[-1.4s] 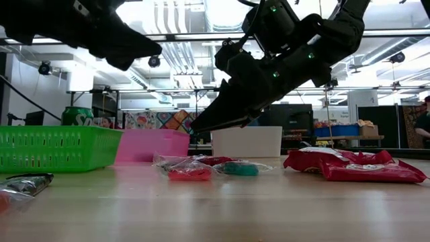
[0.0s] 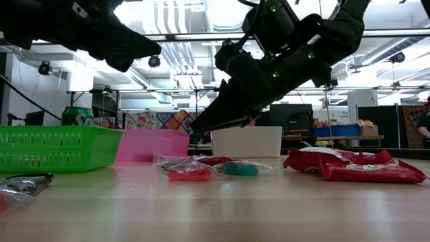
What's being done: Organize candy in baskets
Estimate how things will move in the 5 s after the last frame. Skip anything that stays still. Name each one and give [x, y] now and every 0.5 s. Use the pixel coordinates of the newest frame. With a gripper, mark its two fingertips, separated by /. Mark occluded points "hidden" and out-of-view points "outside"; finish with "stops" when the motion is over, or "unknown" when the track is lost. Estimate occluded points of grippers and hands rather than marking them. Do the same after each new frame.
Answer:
robot's left gripper: [158, 48]/[158, 48] [158, 48]/[158, 48] [158, 48]/[158, 48] [158, 50]/[158, 50] [159, 55]/[159, 55] [163, 71]/[163, 71] [165, 68]/[165, 68] stops
robot's right gripper: [192, 129]/[194, 131] [192, 129]/[194, 131] [194, 131]/[195, 134] [170, 141]/[173, 142] [157, 162]/[161, 161] [166, 142]/[169, 141] [186, 151]/[188, 150] [190, 155]/[192, 154] [196, 159]/[198, 158] [190, 165]/[196, 160] [172, 154]/[179, 151]

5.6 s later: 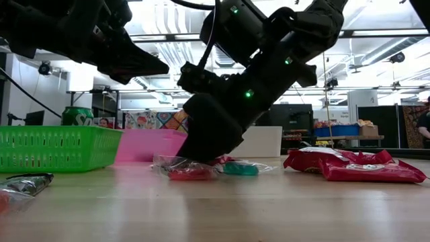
small red wrapped candy bar: [214, 161] [211, 161] [211, 161] [211, 161] [211, 161] [211, 161] [211, 161] [210, 161] [202, 144] [192, 122] [181, 100]
robot's left gripper: [166, 68]/[166, 68] [175, 41]/[175, 41] [168, 33]/[168, 33] [163, 50]/[163, 50] [176, 71]/[176, 70] [184, 70]/[184, 69] [167, 57]/[166, 56] [147, 33]/[146, 31] [129, 54]/[127, 52] [126, 59]/[124, 57] [116, 57]/[114, 55]
robot's right gripper: [177, 184]/[183, 179] [180, 169]/[180, 169] [187, 108]/[187, 108] [212, 121]/[212, 121] [214, 126]/[214, 126] [211, 123]/[212, 124] [205, 148]/[208, 147] [209, 172]/[212, 169] [209, 174]/[210, 173] [205, 148]/[206, 147] [193, 107]/[194, 107]

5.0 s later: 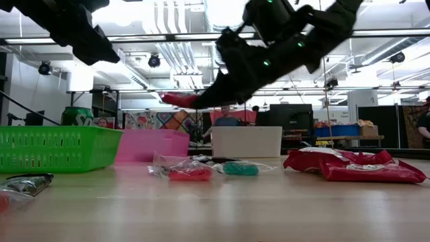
small red wrapped candy bar: [181, 100] [170, 108] [158, 116] hidden hidden hidden hidden hidden hidden hidden hidden
robot's left gripper: [116, 57]/[114, 55] [110, 47]/[109, 45] [109, 46]/[108, 44] [109, 47]/[107, 45] [110, 51]/[109, 49] [126, 52]/[125, 50] [149, 58]/[148, 56] [182, 57]/[181, 56] [206, 78]/[206, 78] [220, 112]/[219, 112] [225, 129]/[224, 132]
robot's right gripper: [193, 107]/[194, 107] [178, 101]/[180, 101] [168, 115]/[170, 114] [162, 124]/[166, 122] [163, 117]/[170, 116] [198, 80]/[200, 84] [235, 70]/[235, 77] [257, 61]/[256, 70] [275, 59]/[272, 69] [291, 66]/[287, 75] [302, 50]/[297, 61]

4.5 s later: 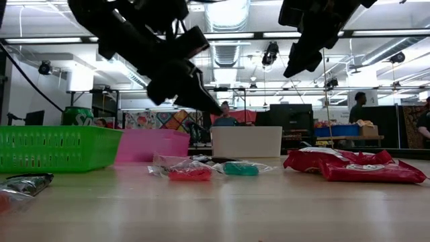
brown Hershey's chocolate bar: [222, 160] [224, 159] [227, 158] [229, 158] [230, 159] [234, 149] [254, 90] [258, 52] [258, 51] [259, 49] [253, 55]
robot's left gripper: [220, 112]/[219, 112] [225, 129]/[224, 132] [225, 147]/[226, 153] [221, 156]/[221, 163] [220, 161]/[220, 162] [227, 146]/[227, 146] [245, 88]/[245, 88] [247, 55]/[247, 55] [250, 55]/[250, 55] [251, 51]/[251, 51] [241, 67]/[239, 63]
robot's right gripper: [291, 66]/[287, 75] [302, 50]/[297, 61] [305, 59]/[300, 69] [305, 61]/[300, 72] [305, 62]/[300, 73] [297, 66]/[293, 76] [282, 62]/[277, 72] [272, 50]/[263, 59] [268, 41]/[258, 48] [262, 41]/[261, 42] [257, 41]/[256, 42]

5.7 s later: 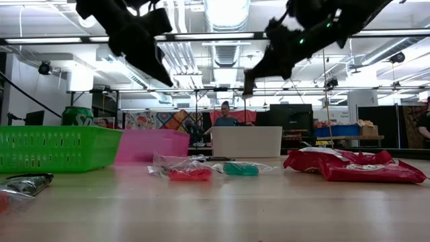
brown Hershey's chocolate bar: [249, 84] [244, 122] hidden hidden hidden hidden hidden hidden hidden hidden hidden
teal candy in clear wrapper: [241, 169] [241, 169] [241, 169] [241, 169] [241, 169] [241, 169] [241, 169] [241, 169] [245, 155] [233, 135] [158, 94]
robot's left gripper: [170, 84]/[168, 83] [169, 84]/[168, 85] [168, 86]/[167, 86] [167, 86]/[168, 85] [179, 92]/[177, 89] [220, 105]/[219, 102] [234, 142]/[230, 143] [237, 168]/[233, 169] [236, 170]/[235, 171] [239, 130]/[238, 130] [142, 91]/[140, 90]
robot's right gripper: [248, 78]/[248, 78] [241, 116]/[242, 116] [239, 124]/[242, 124] [242, 116]/[245, 117] [249, 96]/[250, 97] [271, 74]/[271, 77] [280, 69]/[280, 73] [278, 69]/[278, 73] [278, 69]/[278, 73] [277, 68]/[277, 72] [274, 66]/[275, 71]

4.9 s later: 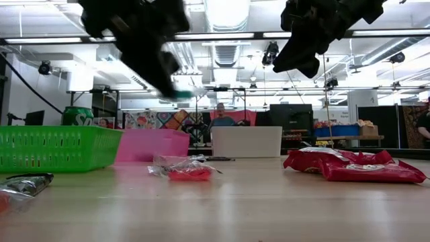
teal candy in clear wrapper: [177, 95] [80, 91] hidden hidden hidden hidden hidden hidden hidden hidden hidden
robot's left gripper: [169, 95]/[167, 94] [70, 90]/[68, 88] [24, 126]/[21, 126] [35, 129]/[31, 129] [40, 128]/[31, 127] [77, 103]/[68, 99] [133, 80]/[124, 75] [150, 76]/[142, 74] [152, 76]/[145, 76] [152, 77]/[146, 78] [149, 81]/[143, 83]
robot's right gripper: [275, 66]/[275, 70] [274, 69]/[274, 72] [274, 69]/[274, 73] [274, 69]/[274, 73] [274, 69]/[274, 74] [276, 72]/[277, 77] [324, 111]/[329, 111] [352, 138]/[358, 136] [344, 145]/[351, 143] [342, 147]/[346, 147] [348, 147]/[361, 145]

